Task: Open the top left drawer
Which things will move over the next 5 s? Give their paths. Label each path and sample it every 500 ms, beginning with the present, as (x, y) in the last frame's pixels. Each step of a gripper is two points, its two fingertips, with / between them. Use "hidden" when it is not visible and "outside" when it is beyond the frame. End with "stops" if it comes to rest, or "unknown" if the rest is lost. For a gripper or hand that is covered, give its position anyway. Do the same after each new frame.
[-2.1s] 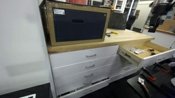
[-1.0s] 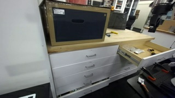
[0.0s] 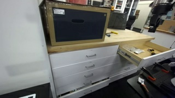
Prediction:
gripper: (152, 32)/(149, 32) (152, 32)/(149, 32) (148, 32)/(145, 32) (140, 34)/(137, 35) (136, 36)/(133, 38) (131, 39)/(129, 42) (122, 42)/(122, 47) (117, 44)/(118, 50) (116, 45)/(117, 50) (116, 45)/(117, 50) (108, 49)/(110, 55)

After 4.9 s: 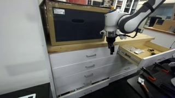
gripper: (109, 48)/(111, 54) (101, 53)/(105, 58) (99, 54)/(104, 59) (96, 55)/(101, 62) (93, 54)/(96, 62) (92, 56)/(96, 64) (90, 56)/(93, 63) (89, 58)/(92, 65) (89, 58)/(92, 65) (90, 58)/(93, 66) (91, 59)/(94, 67)

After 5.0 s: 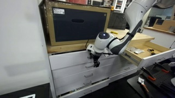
white wooden drawer with metal handle: (86, 57) (87, 59) (87, 60) (87, 60) (88, 61) (88, 62) (89, 63) (89, 63) (89, 63) (89, 64) (90, 66)
gripper: (91, 59)/(94, 67) (92, 62)/(97, 69) (95, 65)/(100, 73) (95, 64)/(100, 72) (94, 65)/(100, 74) (90, 65)/(97, 74) (83, 60)/(90, 72) (86, 57)/(91, 67) (90, 56)/(94, 65) (90, 61)/(94, 70) (88, 67)/(93, 76)

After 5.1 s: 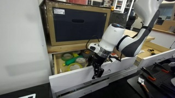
white wooden drawer with metal handle: (91, 66) (93, 70) stops
gripper: (87, 68)/(93, 78) (87, 76)/(94, 87) (83, 66)/(91, 78) (82, 48)/(86, 61) (90, 42)/(90, 52) (99, 42)/(97, 50) (106, 38)/(103, 43) (112, 39)/(108, 41) (116, 35)/(112, 36) (121, 31)/(119, 30) (122, 26)/(120, 25)

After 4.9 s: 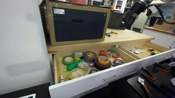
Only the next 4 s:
gripper: (122, 27)/(120, 27) (123, 23)/(121, 22) (125, 18)/(124, 15) (129, 14)/(127, 10) (130, 13)/(130, 9) (134, 9)/(132, 4) (152, 3)/outside (161, 5)/outside (171, 4)/(167, 0)

